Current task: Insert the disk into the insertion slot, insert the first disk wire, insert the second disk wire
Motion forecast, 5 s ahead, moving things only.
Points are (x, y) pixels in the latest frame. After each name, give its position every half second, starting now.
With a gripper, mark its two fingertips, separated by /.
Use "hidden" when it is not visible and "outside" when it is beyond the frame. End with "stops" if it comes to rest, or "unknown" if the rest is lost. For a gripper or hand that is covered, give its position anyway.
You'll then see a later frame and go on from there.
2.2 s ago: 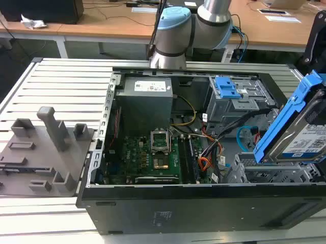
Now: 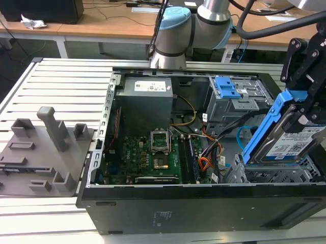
hard drive in blue caddy: (293, 131) (290, 134) (287, 137) (283, 140) (280, 144) (274, 151) (264, 162) (261, 166) (260, 168) (259, 170) (258, 171)
gripper: (282, 114)/(291, 127) (280, 115)/(289, 127) (277, 119)/(285, 132) (273, 125)/(280, 138) (270, 129)/(277, 142) (267, 133)/(274, 146) (267, 134)/(274, 147) (266, 132)/(275, 148) (268, 137)/(272, 144) (270, 140)/(270, 140) (270, 140)/(270, 140)

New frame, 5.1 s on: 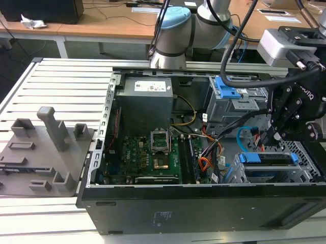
gripper: (270, 140)/(270, 140) (270, 140)/(270, 141) (269, 142)/(269, 142) (267, 144)/(268, 145) (267, 146)/(267, 146) (266, 147)/(266, 147) (265, 148)/(265, 148) (265, 149)/(265, 149) (264, 150)/(264, 150) stops

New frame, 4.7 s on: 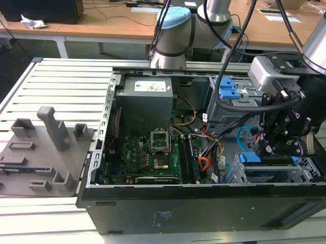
gripper: (263, 151)/(263, 151) (262, 152)/(263, 152) (262, 153)/(262, 153) (261, 154)/(261, 155) (260, 156)/(260, 156) (260, 156)/(260, 156) (260, 154)/(261, 157) (264, 148)/(266, 151) (264, 148)/(266, 151) (263, 146)/(266, 153) (261, 140)/(270, 158)

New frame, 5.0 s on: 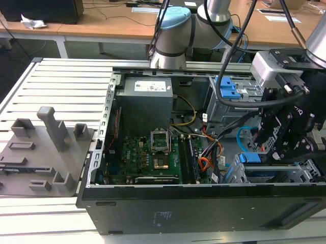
gripper: (261, 140)/(270, 158) (263, 140)/(273, 157) (266, 137)/(275, 154) (267, 131)/(276, 148) (266, 127)/(274, 143) (263, 123)/(272, 138) (262, 119)/(270, 134) (259, 116)/(267, 130) (259, 115)/(267, 129) (260, 114)/(268, 128) (261, 116)/(270, 130)

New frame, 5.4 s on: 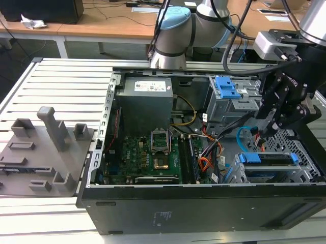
red and black power cable: (259, 141) (259, 141) (259, 141) (259, 141) (259, 141) (258, 141) (258, 142) (258, 142) (260, 144) (262, 145) (263, 147)
gripper: (261, 117)/(270, 131) (261, 119)/(269, 133) (260, 120)/(268, 134) (260, 120)/(268, 135) (261, 122)/(268, 136) (263, 128)/(265, 130) (263, 128)/(265, 130) (265, 131)/(266, 133) (268, 135)/(269, 138) (270, 139)/(271, 141) (272, 143)/(273, 146)

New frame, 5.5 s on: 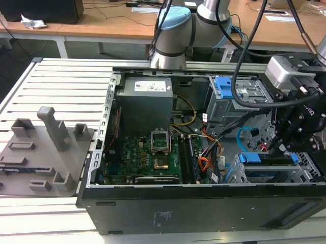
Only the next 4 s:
gripper: (274, 147)/(276, 150) (272, 144)/(274, 146) (271, 141)/(272, 144) (271, 141)/(272, 144) (273, 142)/(274, 145) (276, 146)/(278, 149) (279, 146)/(280, 149) stops

